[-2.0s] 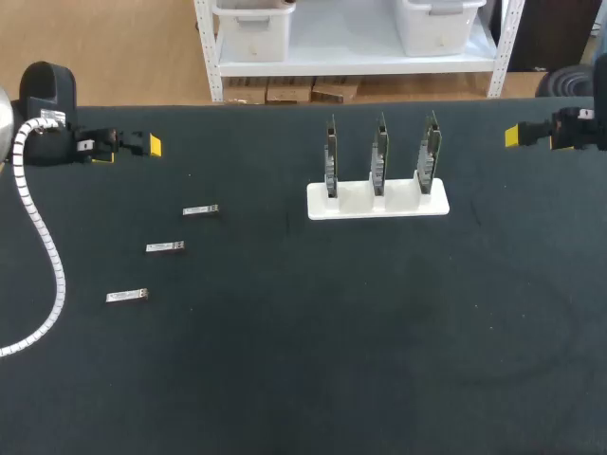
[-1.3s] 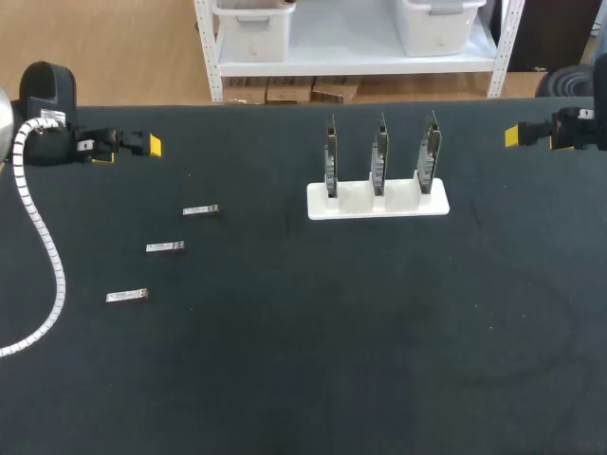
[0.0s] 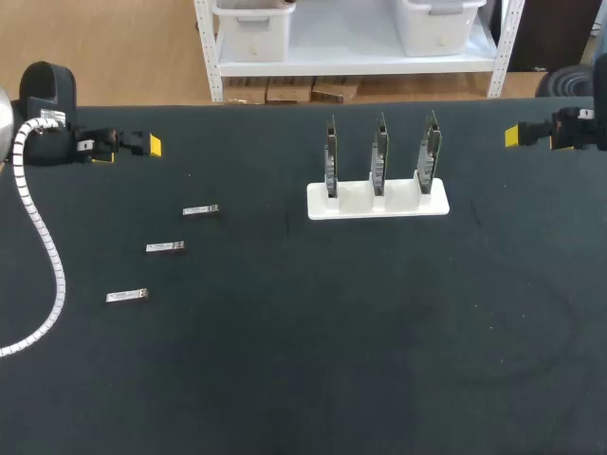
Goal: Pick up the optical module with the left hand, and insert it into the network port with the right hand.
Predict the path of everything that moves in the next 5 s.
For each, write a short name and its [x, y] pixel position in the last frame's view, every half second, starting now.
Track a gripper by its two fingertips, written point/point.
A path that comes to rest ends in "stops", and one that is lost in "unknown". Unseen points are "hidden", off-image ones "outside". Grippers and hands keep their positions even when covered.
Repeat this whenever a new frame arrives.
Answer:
robot's left gripper: [111, 156]/[156, 150] [114, 145]/[160, 156] [127, 143]/[163, 178] [136, 150]/[169, 186] [143, 152]/[168, 196] [161, 162]/[171, 212] [177, 173]/[183, 221] [185, 182]/[193, 229] [192, 186]/[196, 232] [191, 186]/[196, 230] [189, 192]/[197, 233]

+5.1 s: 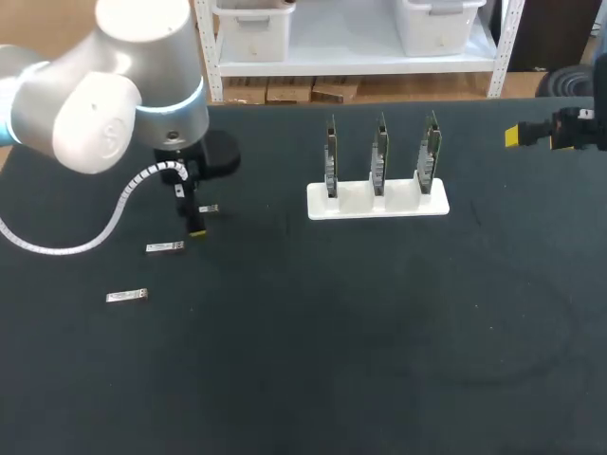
silver optical module: [200, 209] [200, 209] [200, 209] [200, 210] [201, 211] [201, 212] [209, 184] [207, 135] [208, 128] [243, 100] [251, 96]
robot's left gripper: [190, 190]/[197, 231] [187, 197]/[194, 237] [184, 195]/[192, 234] [185, 197]/[193, 237] [189, 203]/[195, 233] [192, 215]/[193, 221] [202, 187]/[204, 193] [191, 143]/[194, 148] [197, 139]/[200, 144] [241, 111]/[244, 116] [251, 108]/[253, 112]

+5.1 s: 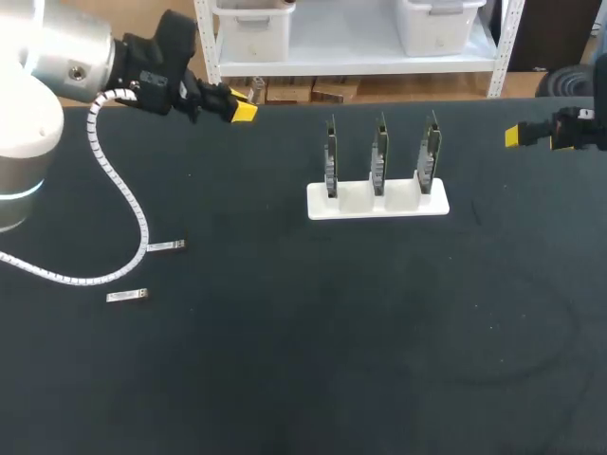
silver optical module: [253, 96] [290, 83] [317, 82] [328, 92] [330, 98] [331, 103] [333, 106] stops
robot's left gripper: [250, 107]/[252, 112] [291, 94]/[293, 98] [318, 94]/[319, 99] [333, 97]/[334, 103] [333, 101]/[334, 106] [330, 109]/[331, 114] [335, 113]/[336, 118] stops
robot's right gripper: [510, 141]/[551, 144] [510, 141]/[551, 144] [510, 141]/[551, 144] [510, 141]/[551, 144] [510, 141]/[551, 144] [510, 141]/[551, 144] [510, 141]/[551, 144] [510, 141]/[551, 144] [510, 141]/[551, 144] [507, 121]/[542, 104] [484, 118]/[510, 101]

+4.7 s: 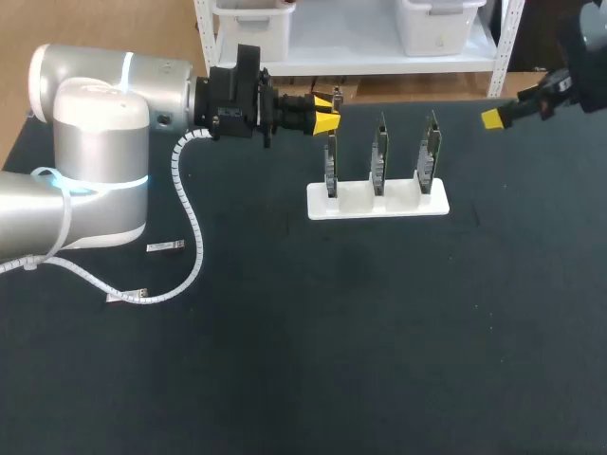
robot's right gripper: [489, 121]/[520, 101] [486, 118]/[509, 101] [463, 97]/[475, 69] [417, 105]/[416, 78] [389, 102]/[385, 76] [365, 107]/[363, 78] [347, 108]/[343, 77] [336, 105]/[329, 75] [337, 108]/[329, 79] [336, 109]/[328, 81] [331, 99]/[329, 91]

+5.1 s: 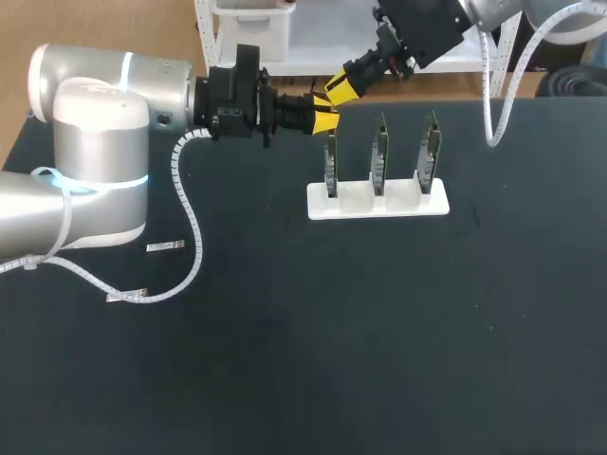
silver optical module: [335, 106] [338, 106] [341, 107] [344, 108] [346, 108] [348, 109] [350, 110] [351, 108] [351, 104] [352, 102] [341, 108]
robot's left gripper: [336, 113]/[337, 118] [336, 106]/[338, 125] [333, 97]/[338, 136] [312, 95]/[322, 133] [306, 112]/[313, 152] stops
robot's right gripper: [331, 97]/[330, 93] [334, 98]/[333, 94] [339, 98]/[338, 94] [343, 100]/[342, 96] [343, 100]/[342, 95] [345, 101]/[344, 96] [346, 102]/[344, 97] [347, 99]/[346, 94] [348, 96]/[347, 91] [349, 93]/[347, 88] [339, 100]/[338, 95]

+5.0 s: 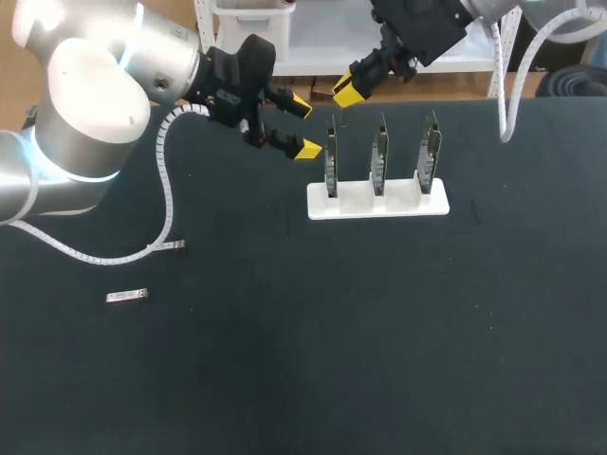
silver optical module: [341, 108] [338, 110] [334, 112] [331, 114] [330, 116] [331, 118] [332, 122] [331, 136] stops
robot's right gripper: [339, 100]/[338, 95] [335, 103]/[334, 98] [330, 106]/[329, 101] [327, 106]/[326, 101] [327, 107]/[326, 102] [327, 110]/[327, 105] [329, 114]/[328, 107] [330, 115]/[327, 88] [355, 118]/[348, 89] [355, 110]/[351, 98] [340, 106]/[339, 106]

